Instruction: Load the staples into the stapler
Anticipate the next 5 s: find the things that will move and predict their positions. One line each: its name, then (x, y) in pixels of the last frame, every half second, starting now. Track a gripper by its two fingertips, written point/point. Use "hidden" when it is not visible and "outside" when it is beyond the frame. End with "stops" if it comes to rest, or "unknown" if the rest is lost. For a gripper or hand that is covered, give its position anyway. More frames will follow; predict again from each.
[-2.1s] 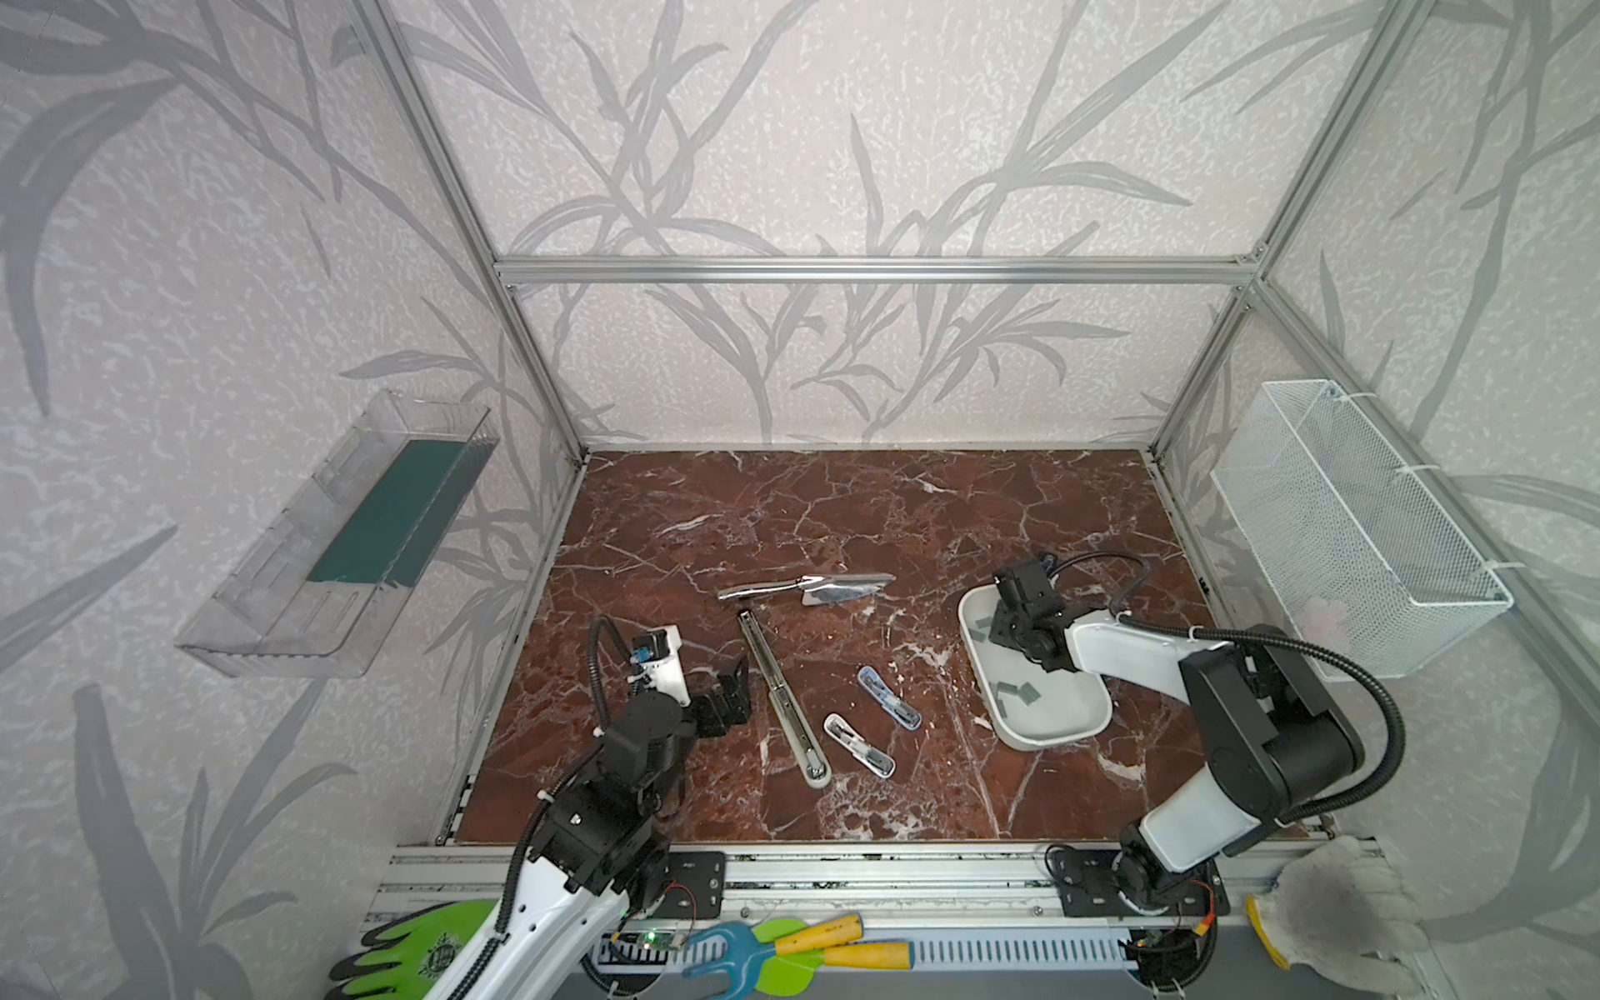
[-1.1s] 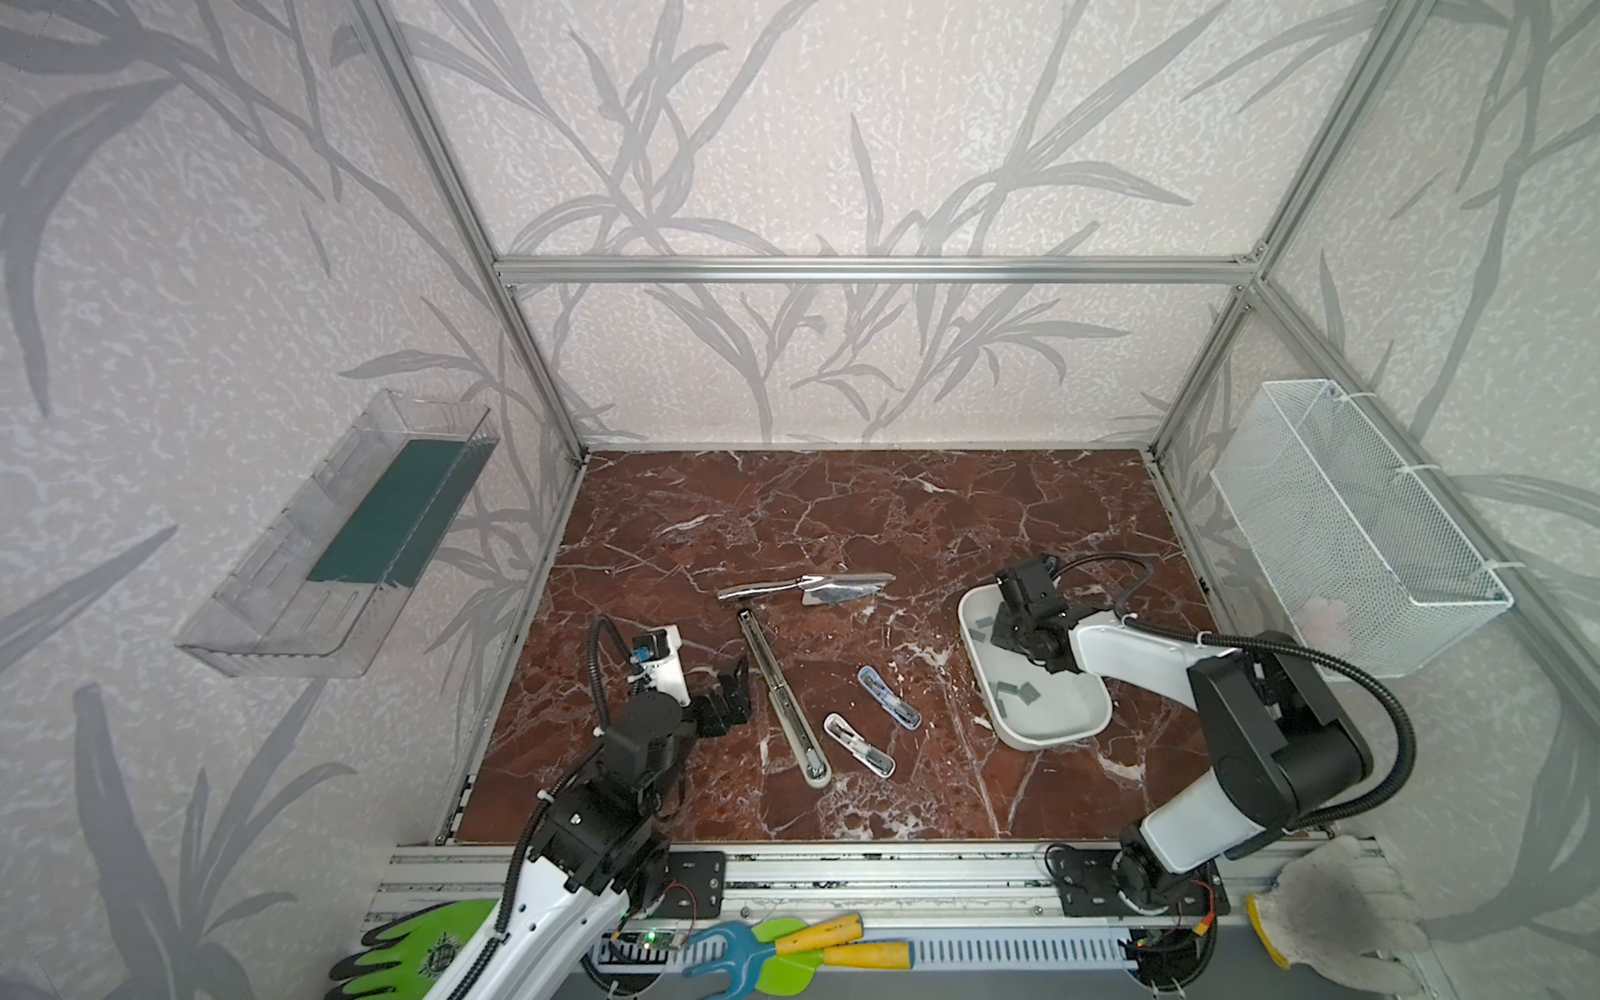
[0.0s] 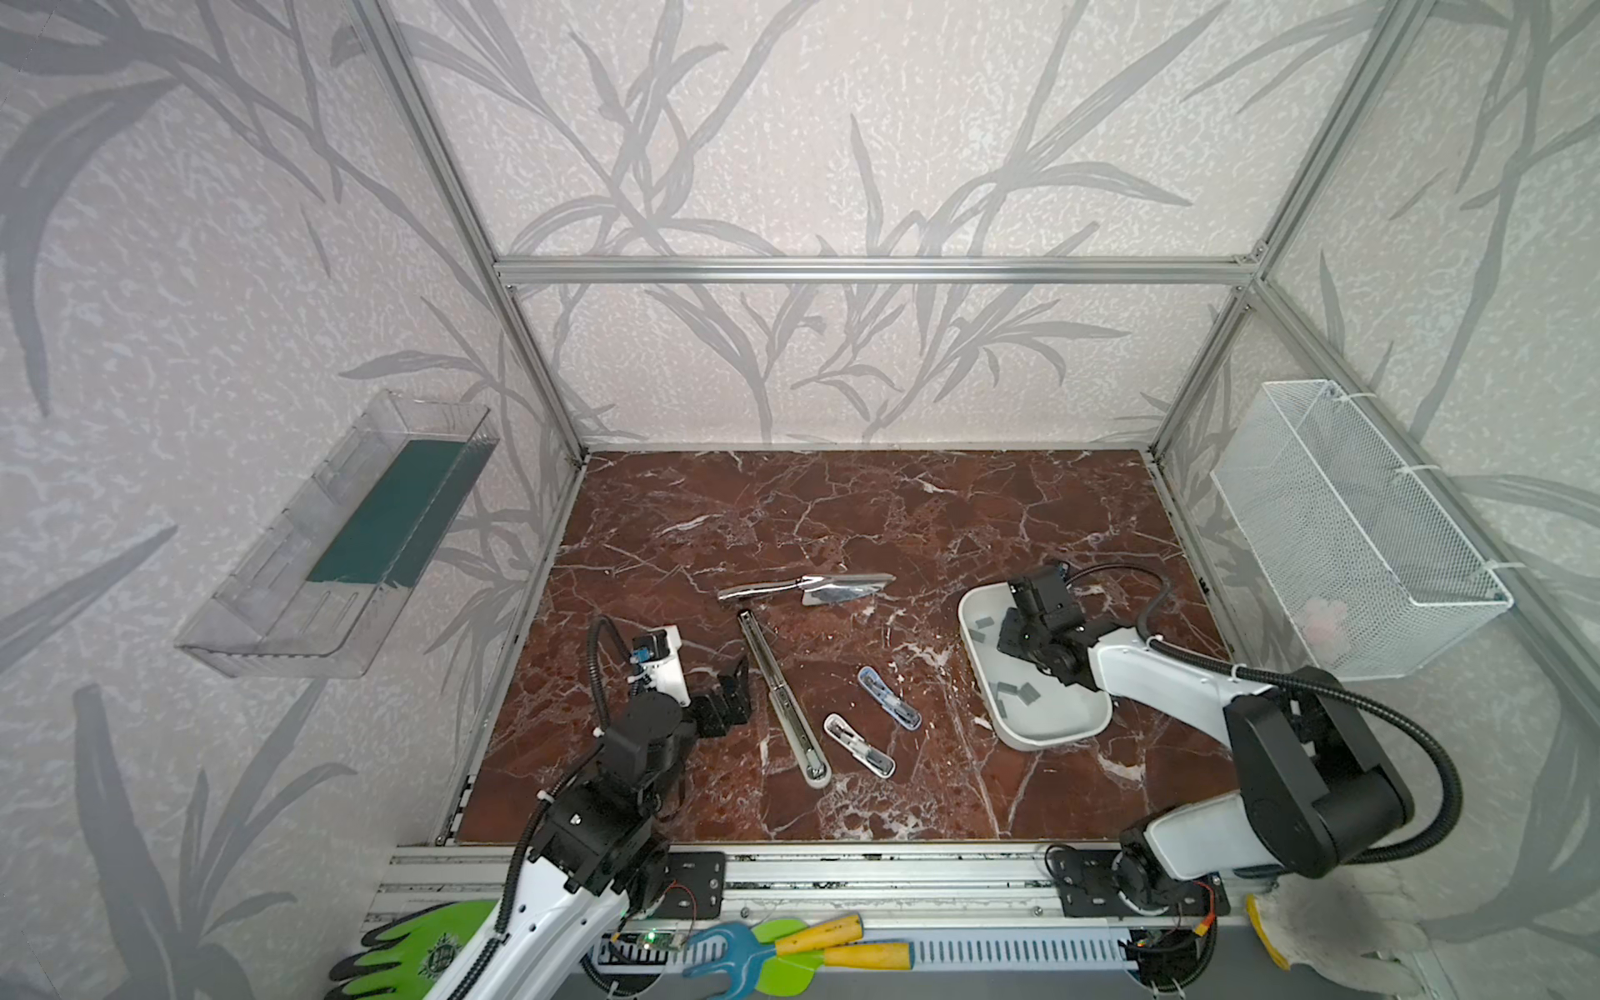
robot's right gripper: (1014, 631)/(1031, 637) (1007, 632)/(1023, 637) (1014, 632)/(1030, 637) (1011, 631)/(1025, 636) (1008, 625)/(1022, 629) (1010, 623)/(1022, 627) (1010, 622)/(1022, 625) (1012, 620)/(1019, 623) (1018, 619)/(1024, 620) (990, 620)/(997, 620) (881, 699)/(886, 694)

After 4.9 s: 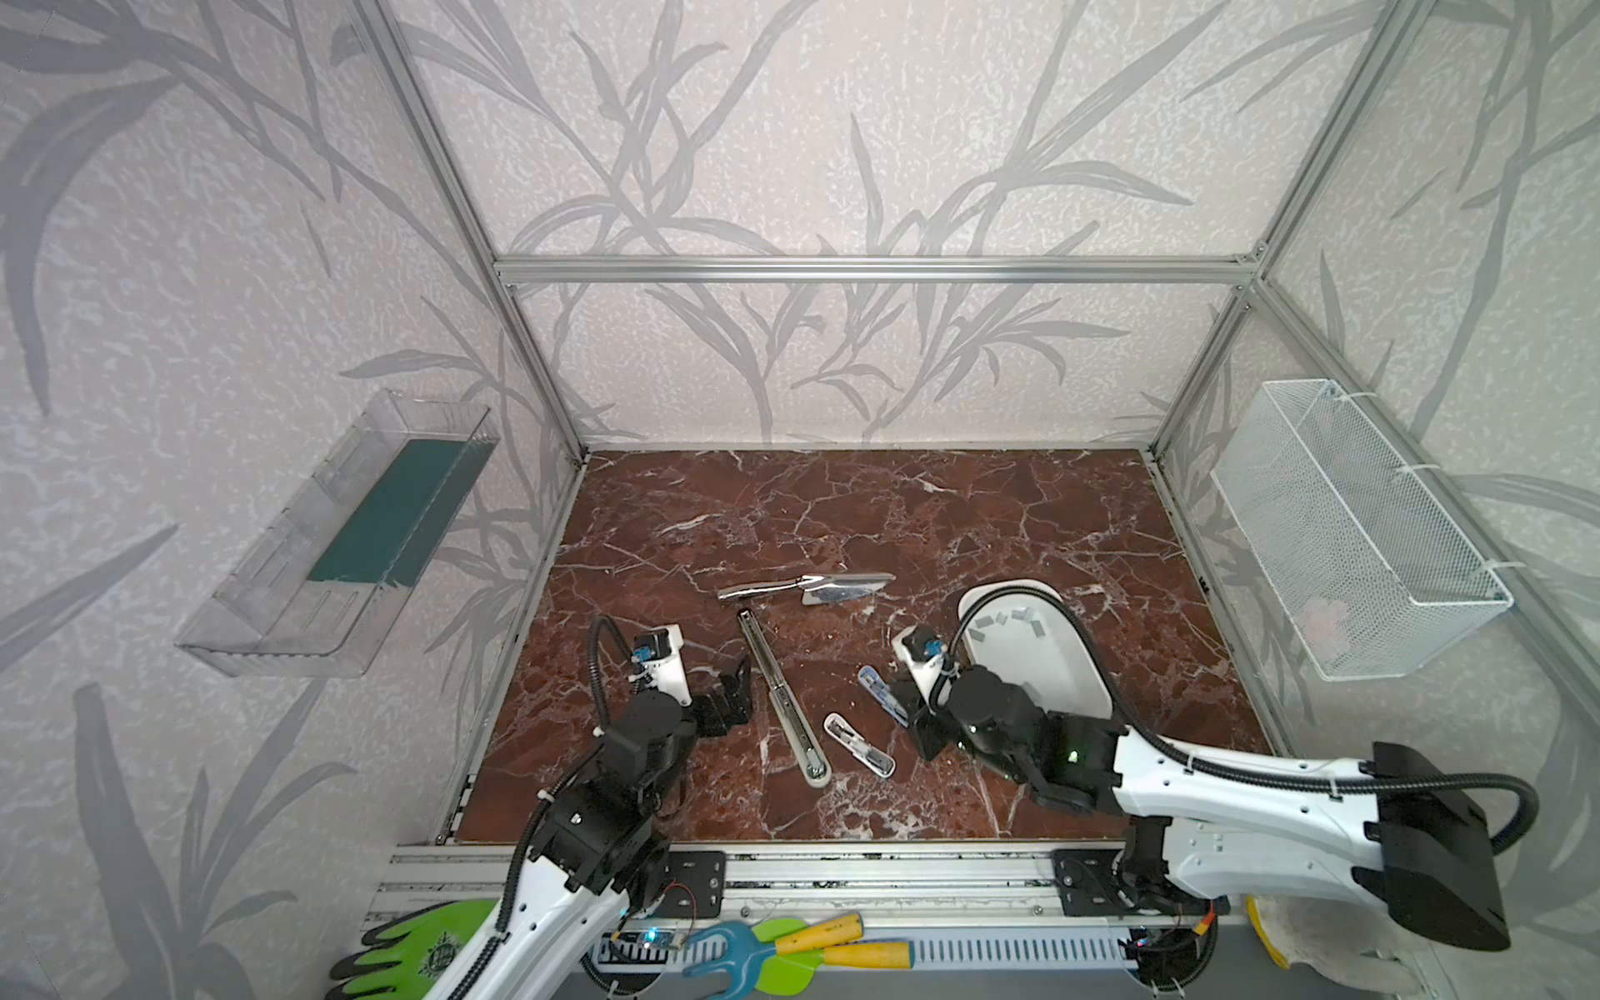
robot's right gripper: (889, 684)/(894, 680) (864, 733)/(868, 727) (866, 741)/(870, 735) stops

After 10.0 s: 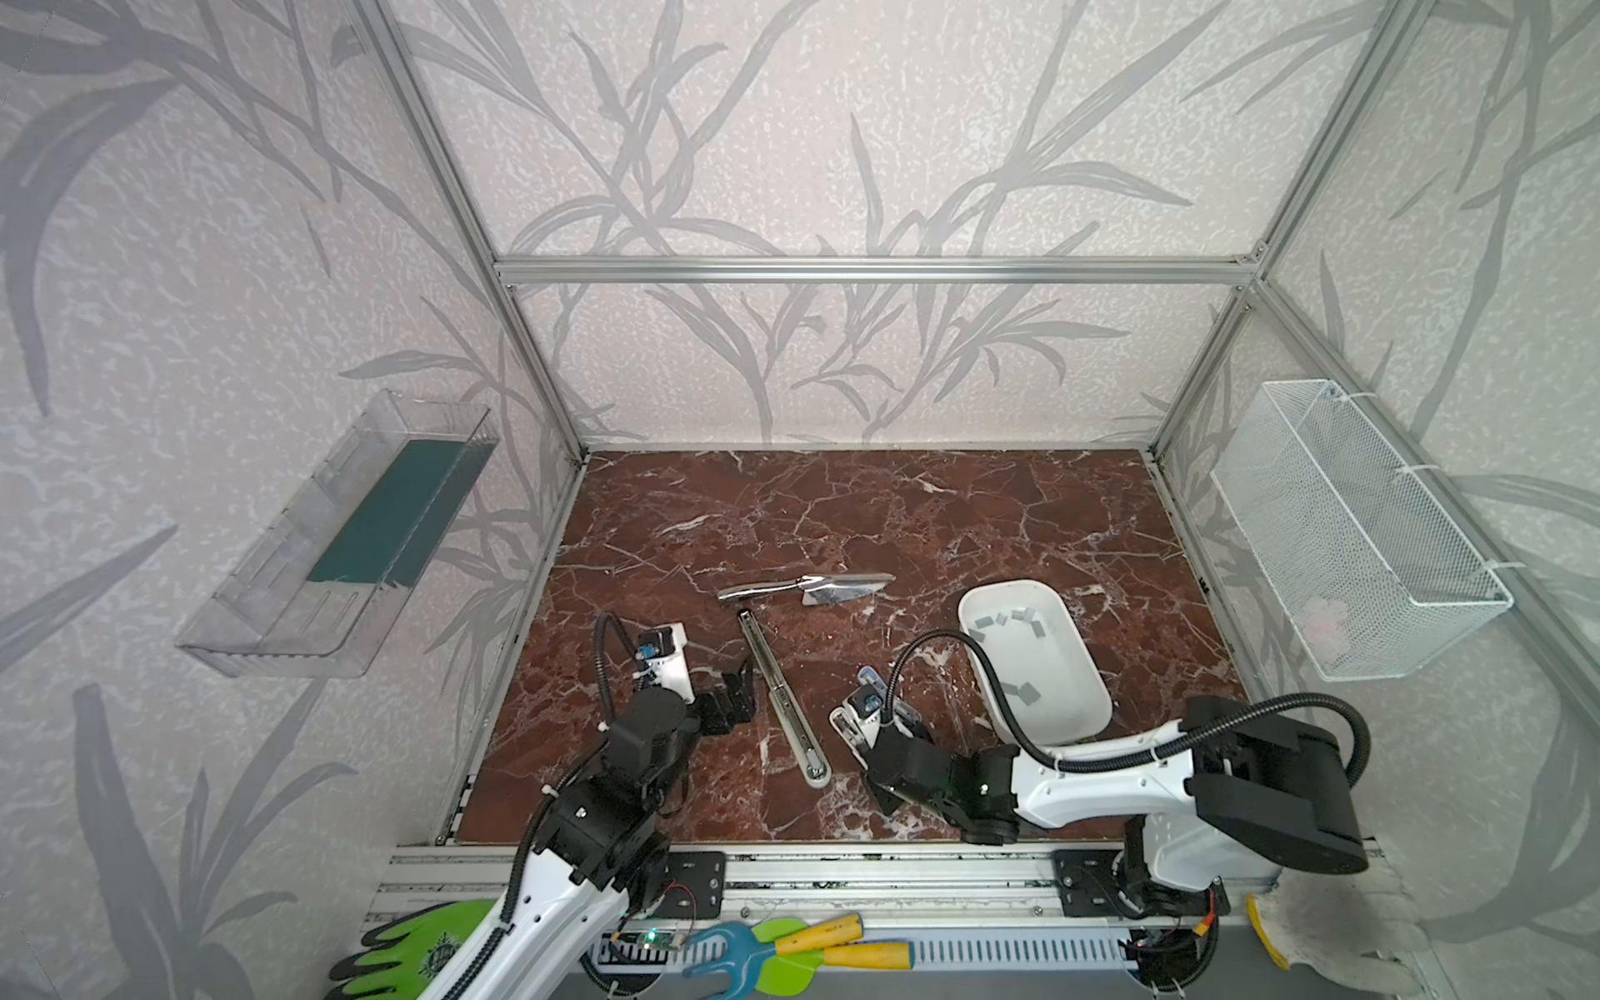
robot's right gripper: (859, 749)/(864, 745) (858, 746)/(863, 742) (859, 747)/(864, 743) (859, 748)/(864, 743) (862, 750)/(866, 745) (864, 755)/(871, 748) (861, 747)/(877, 731) (877, 725)/(895, 710) (1043, 625)/(1064, 629) (1029, 629)/(1050, 635) (1015, 618)/(1041, 626)

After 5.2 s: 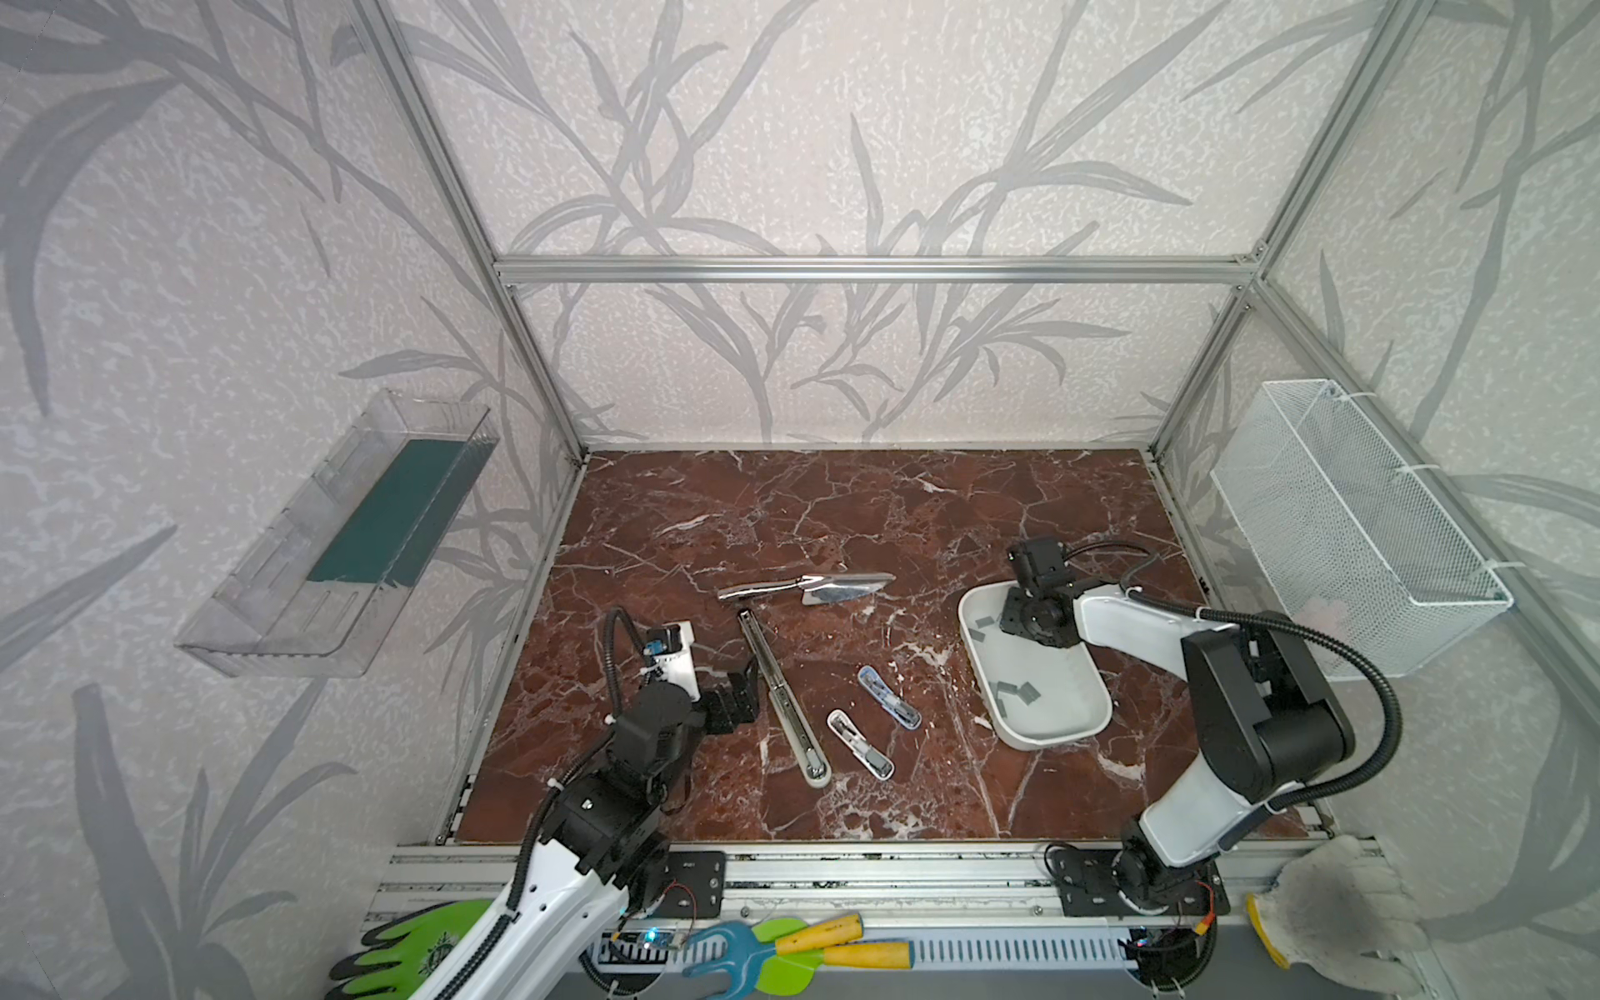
robot's right gripper: (1015, 617)/(1041, 626) (1016, 617)/(1047, 629) (1013, 633)/(1039, 646) (1028, 634)/(1050, 645) (1034, 633)/(1052, 642) (1040, 634)/(1055, 641) (1042, 632)/(1051, 637) (1046, 623)/(1053, 626) (1022, 610)/(1028, 611) (916, 654)/(921, 650) (904, 716)/(908, 711)

